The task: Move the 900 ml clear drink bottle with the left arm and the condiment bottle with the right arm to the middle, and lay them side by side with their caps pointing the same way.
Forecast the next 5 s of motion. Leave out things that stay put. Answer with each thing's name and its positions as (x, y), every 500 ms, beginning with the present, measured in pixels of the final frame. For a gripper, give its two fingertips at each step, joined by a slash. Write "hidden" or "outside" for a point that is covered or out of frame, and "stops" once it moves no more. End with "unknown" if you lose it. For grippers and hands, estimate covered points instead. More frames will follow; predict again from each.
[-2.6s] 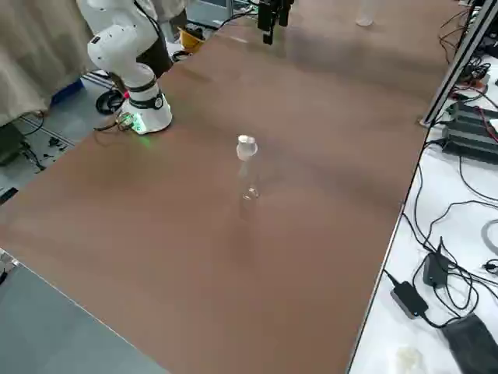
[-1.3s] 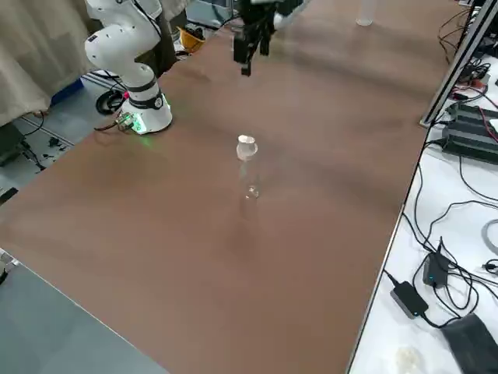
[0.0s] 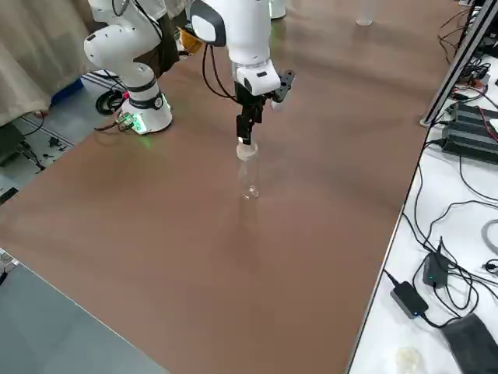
clear condiment bottle with white cap: (248, 168) (248, 168) (248, 168) (248, 168) (248, 169) (260, 152) (275, 130) (291, 97) (307, 74) (320, 68) (333, 63)
clear drink bottle with blue cap: (366, 8) (366, 8) (366, 8) (371, 7) (376, 5) (373, 12) (368, 21) (365, 33) (363, 40) stops
left gripper: (246, 143)/(258, 122) (244, 148)/(254, 129) (242, 153)/(251, 136) (243, 153)/(250, 139) (244, 152)/(249, 142) (257, 132)/(262, 124) (273, 108)/(278, 100) (290, 71)/(298, 67) (305, 47)/(315, 46) (319, 42)/(329, 42) (333, 38)/(343, 37)

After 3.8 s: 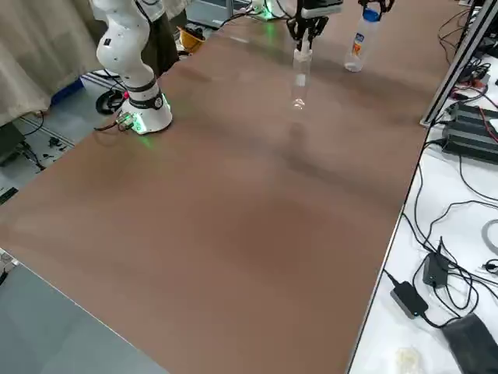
clear condiment bottle with white cap: (301, 76) (315, 71) (328, 65) (335, 63) (331, 65) (329, 67) (335, 67) stops
left gripper: (300, 49)/(310, 48) (313, 44)/(323, 43) (327, 39)/(337, 39) (334, 38)/(344, 38) (331, 40)/(341, 41) (329, 42)/(339, 43) (333, 43)/(343, 44) (336, 44)/(346, 45) (336, 44)/(346, 45) (336, 44)/(347, 46) (336, 42)/(352, 43)
right gripper: (363, 15)/(381, 18) (365, 15)/(384, 18) (366, 14)/(388, 19) (367, 14)/(391, 19) outside outside outside outside outside (359, 16)/(375, 14) (359, 17)/(374, 15)

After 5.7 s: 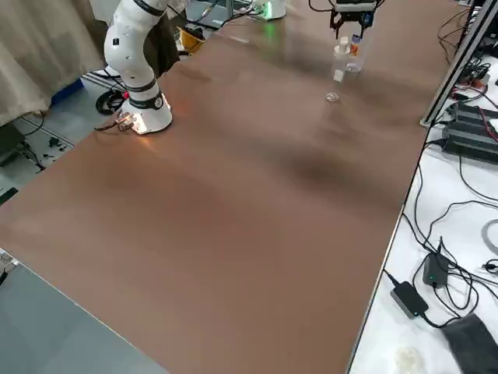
clear drink bottle with blue cap: (360, 41) (363, 37) (367, 34) (368, 34) (368, 38) (367, 42) (367, 46) (366, 48) stops
left gripper: (336, 38)/(361, 38) (337, 31)/(354, 26) (337, 25)/(347, 15) (343, 24)/(342, 14) (345, 27)/(342, 19) (339, 31)/(347, 29) (333, 36)/(353, 39) (332, 40)/(351, 43) (333, 44)/(348, 46) (335, 48)/(345, 49) (340, 48)/(348, 46)
right gripper: (360, 17)/(373, 17) (366, 15)/(373, 11) (372, 13)/(373, 4) (370, 12)/(378, 10) (367, 12)/(382, 16) (366, 16)/(381, 19) (364, 20)/(381, 23) (365, 18)/(383, 22) (367, 16)/(387, 20) (368, 13)/(391, 18) outside

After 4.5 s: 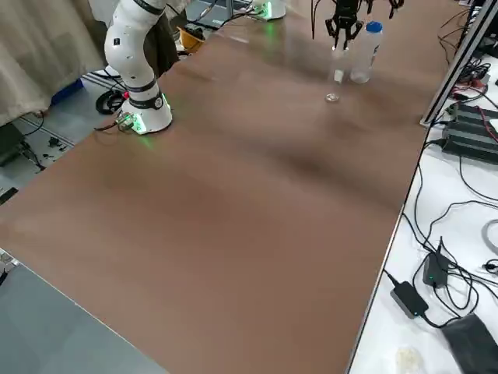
clear condiment bottle with white cap: (338, 69) (341, 70) (344, 71) (344, 72) (342, 75) (341, 78) (342, 80) stops
left gripper: (335, 48)/(345, 49) (340, 48)/(348, 46) (346, 48)/(351, 42) (349, 50)/(352, 42) (346, 53)/(349, 44) (345, 56)/(349, 47) (346, 58)/(349, 50) (347, 58)/(350, 48) (347, 58)/(351, 47) (329, 55)/(337, 42) (299, 49)/(312, 34)

